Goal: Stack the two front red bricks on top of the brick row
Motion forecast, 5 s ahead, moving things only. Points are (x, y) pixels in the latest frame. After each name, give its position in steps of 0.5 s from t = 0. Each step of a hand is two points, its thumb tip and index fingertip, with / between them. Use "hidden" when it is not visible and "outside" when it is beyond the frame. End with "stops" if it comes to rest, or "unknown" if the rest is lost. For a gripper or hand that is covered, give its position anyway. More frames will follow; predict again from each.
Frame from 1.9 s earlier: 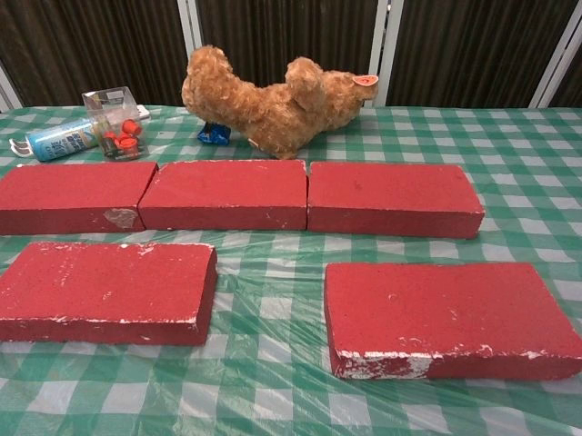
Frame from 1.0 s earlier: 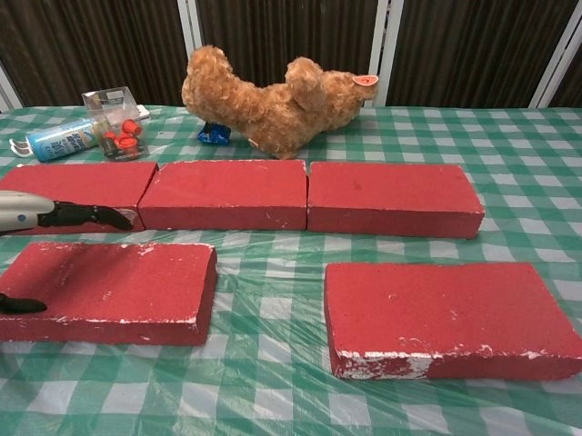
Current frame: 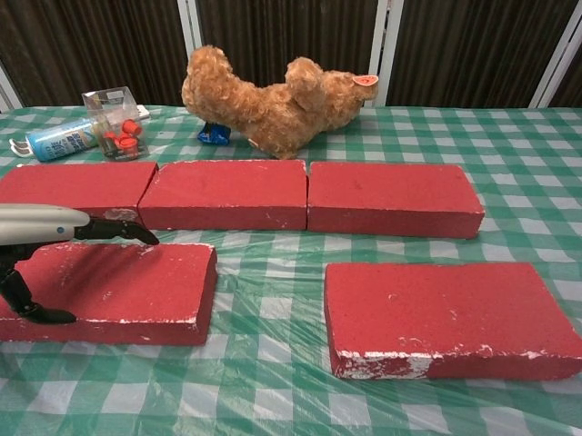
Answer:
red brick: (100, 292) (99, 293) (98, 295) (98, 294) (98, 289) (96, 290) (91, 263) (114, 186) (140, 149) (148, 158) (149, 167)
left robot hand: (75, 319)/(159, 243) (75, 321)/(158, 246) (75, 324)/(156, 251) (75, 327)/(157, 251) (79, 328)/(159, 248) (77, 328)/(156, 249) (69, 302)/(144, 222) (103, 221)/(167, 148) (134, 179)/(185, 116) (141, 183)/(189, 127) (143, 190)/(189, 136)

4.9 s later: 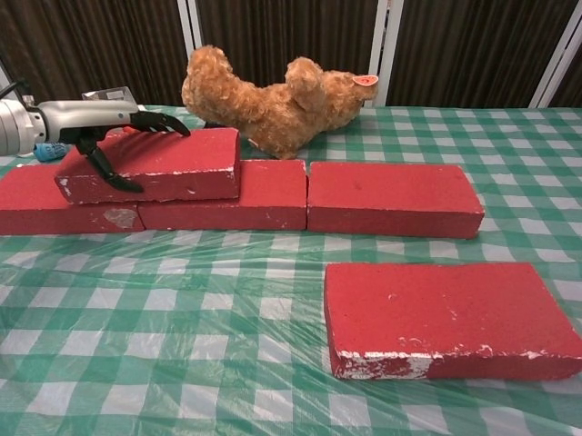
red brick with white chipped patch: (447, 320) (447, 320) (447, 320) (447, 320) (447, 320) (447, 320) (447, 320) (447, 320) (445, 319) (442, 311) (417, 212)
left robot hand: (144, 190)/(190, 135) (139, 193)/(185, 138) (138, 198)/(187, 138) (136, 198)/(184, 139) (131, 199)/(181, 140) (128, 196)/(180, 134) (56, 199)/(108, 118) outside outside outside outside
right robot hand: outside outside outside outside outside outside outside (527, 365)/(451, 236) (498, 373)/(428, 250) (471, 369)/(409, 253) (444, 268)/(394, 155)

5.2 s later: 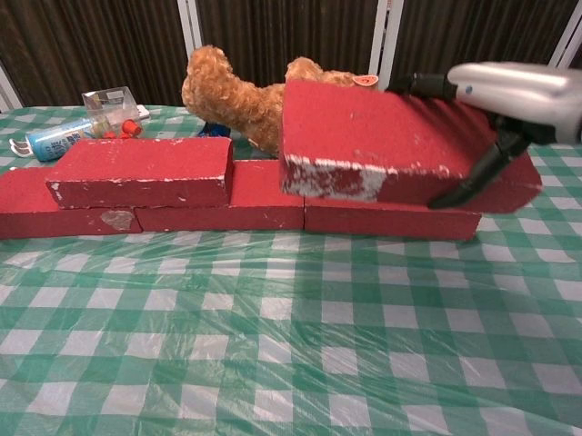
red brick with white chipped patch: (402, 148) (359, 105) (335, 151) (331, 158) (324, 163) (319, 168) (315, 170) stops
right robot hand: (428, 204)/(386, 92) (380, 144)/(346, 64) (357, 184)/(320, 112) (352, 192)/(318, 120) (344, 197)/(313, 125) (339, 202)/(309, 130) (335, 205)/(307, 133) (334, 205)/(306, 133) (336, 203)/(308, 132) (369, 183)/(336, 110) (462, 194)/(419, 120)

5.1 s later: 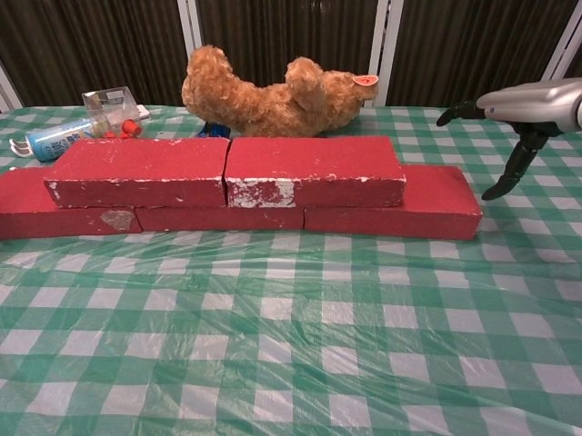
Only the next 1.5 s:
right robot hand: (483, 198)/(437, 124) (447, 230)/(403, 165) (438, 231)/(396, 162) (489, 223)/(446, 141)

